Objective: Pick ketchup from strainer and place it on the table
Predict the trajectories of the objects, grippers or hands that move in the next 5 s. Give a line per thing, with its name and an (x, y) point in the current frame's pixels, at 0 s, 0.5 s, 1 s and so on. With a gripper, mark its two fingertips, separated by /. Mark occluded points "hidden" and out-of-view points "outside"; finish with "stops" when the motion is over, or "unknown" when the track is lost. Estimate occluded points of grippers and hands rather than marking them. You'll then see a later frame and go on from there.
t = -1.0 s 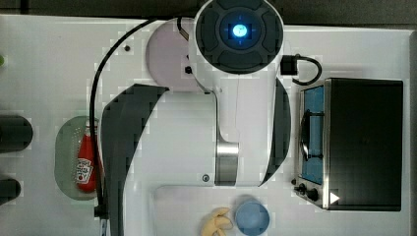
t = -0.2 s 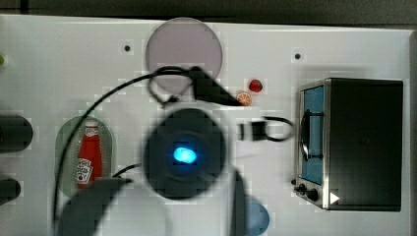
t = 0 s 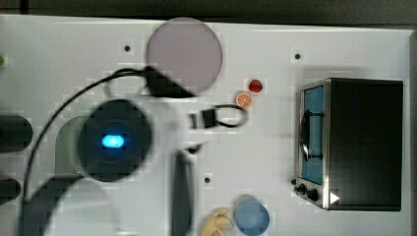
red ketchup bottle: hidden (89, 158) (89, 158) (89, 158) (89, 158) (90, 158) (82, 157) (59, 140) (88, 103) hidden hidden
gripper: (187, 136)/(152, 113) (95, 148)/(57, 142) (64, 163)/(27, 166) (91, 163)/(60, 163) (99, 167)/(70, 167) (98, 168)/(78, 167) (90, 172)/(71, 170) (48, 159)/(24, 153) (79, 124)/(54, 114) (171, 96)/(150, 82) (230, 102)/(210, 90)

